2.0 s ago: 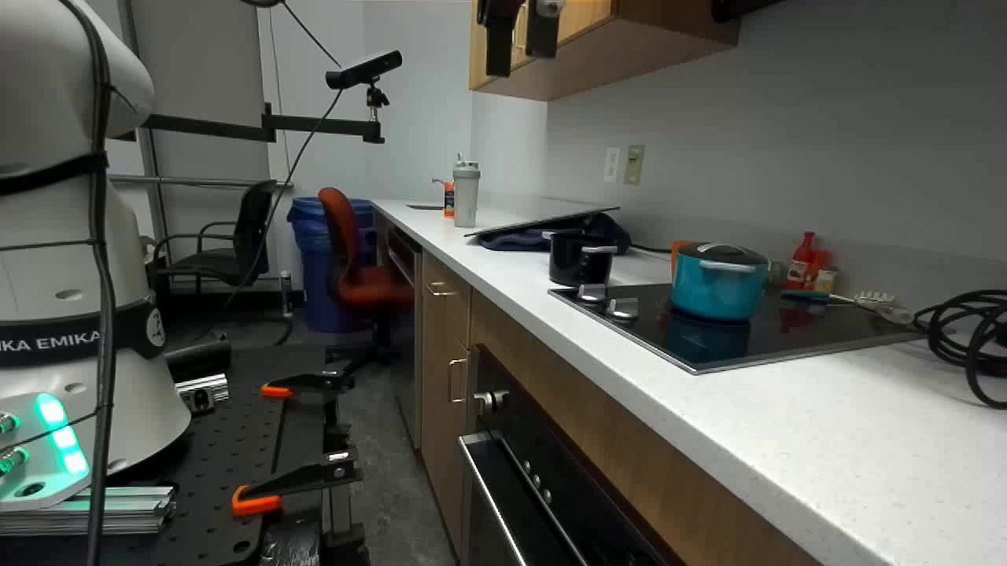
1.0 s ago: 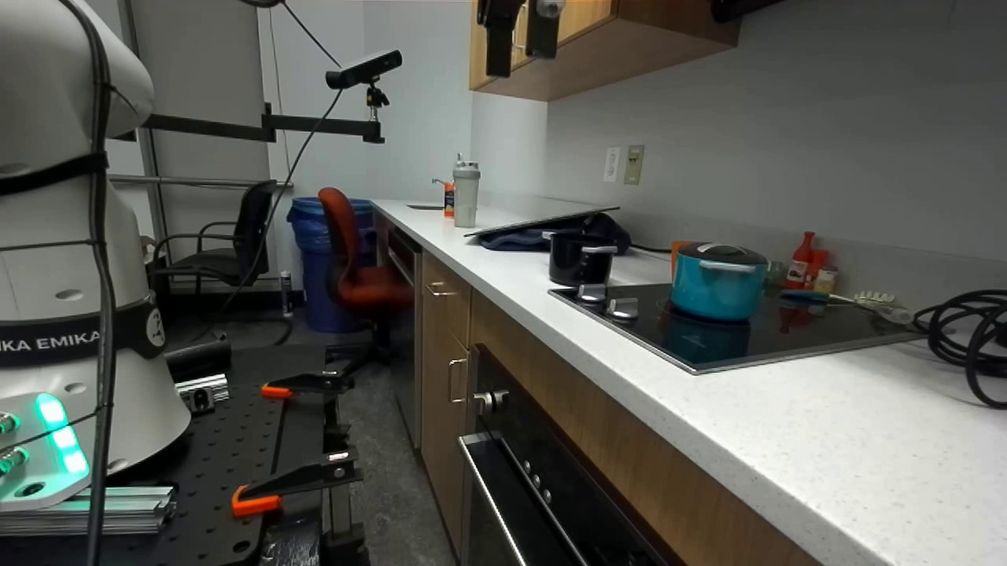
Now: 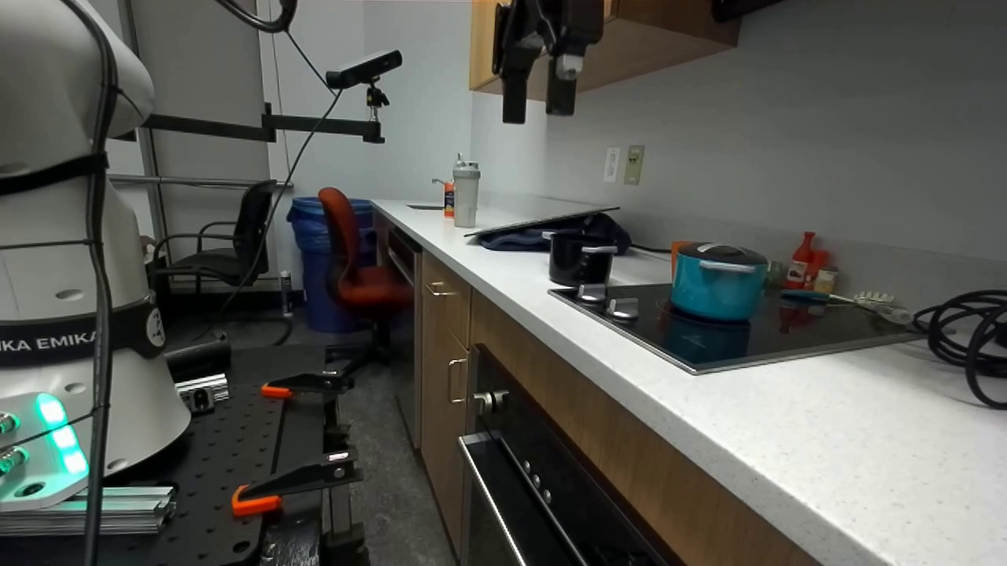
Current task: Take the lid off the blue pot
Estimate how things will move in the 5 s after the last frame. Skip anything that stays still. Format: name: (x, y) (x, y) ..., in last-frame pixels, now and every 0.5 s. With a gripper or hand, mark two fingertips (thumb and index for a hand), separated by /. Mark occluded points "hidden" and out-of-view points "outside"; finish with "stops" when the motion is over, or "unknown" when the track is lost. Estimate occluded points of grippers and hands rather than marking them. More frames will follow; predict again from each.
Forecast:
human hand: outside outside outside outside (104, 137)/(115, 141) (115, 142)/(133, 147) (131, 153)/(154, 159) (141, 162)/(165, 171) (144, 171)/(170, 181) (141, 179)/(167, 189) (142, 174)/(162, 183)
gripper: (560, 115)/(517, 125) (607, 157)/(563, 159) (614, 170)/(572, 169) (615, 170)/(573, 169) (633, 179)/(590, 176) (667, 188)/(625, 181) (697, 204)/(659, 195) (729, 224)/(693, 212) (733, 235)/(701, 220) (734, 248)/(705, 231) (730, 254)/(714, 243)

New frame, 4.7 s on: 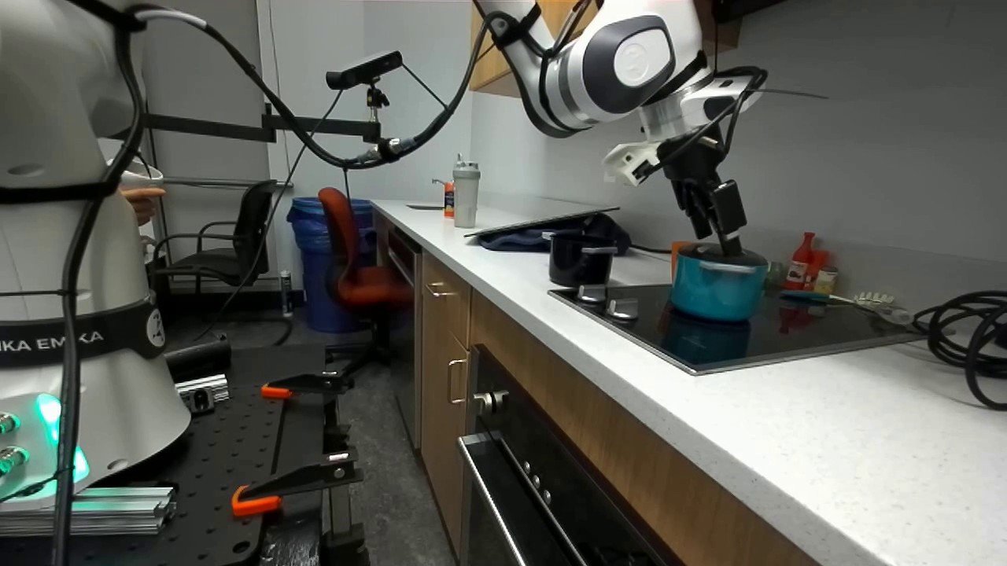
grey pot lid: (722, 255) (725, 254) (726, 251) (718, 235) (707, 220) (698, 227) (696, 236) (697, 245) stops
human hand: (140, 182)/(165, 192) (143, 170)/(160, 178) (147, 157)/(159, 165) (162, 145)/(179, 151) (178, 146)/(203, 152) (186, 151)/(211, 157) (186, 151)/(213, 157) (182, 150)/(213, 155) (147, 142)/(174, 147) outside outside
gripper: (732, 252)/(706, 236) (731, 252)/(720, 246) (732, 246)/(728, 243) (724, 227)/(719, 225) (713, 212)/(707, 211) (703, 219)/(697, 219) (708, 225)/(701, 224) (723, 223)/(696, 221) (732, 217)/(694, 215) (740, 217)/(699, 214) (727, 217)/(684, 215)

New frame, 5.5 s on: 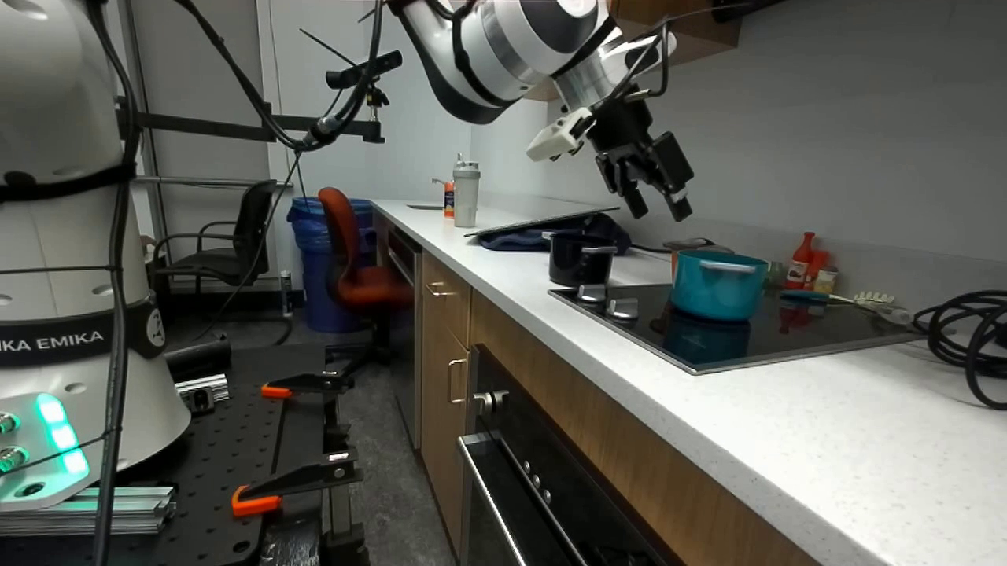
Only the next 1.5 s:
gripper: (683, 217)/(644, 216) (611, 219)/(583, 216) (561, 203)/(542, 201) (547, 189)/(532, 189)

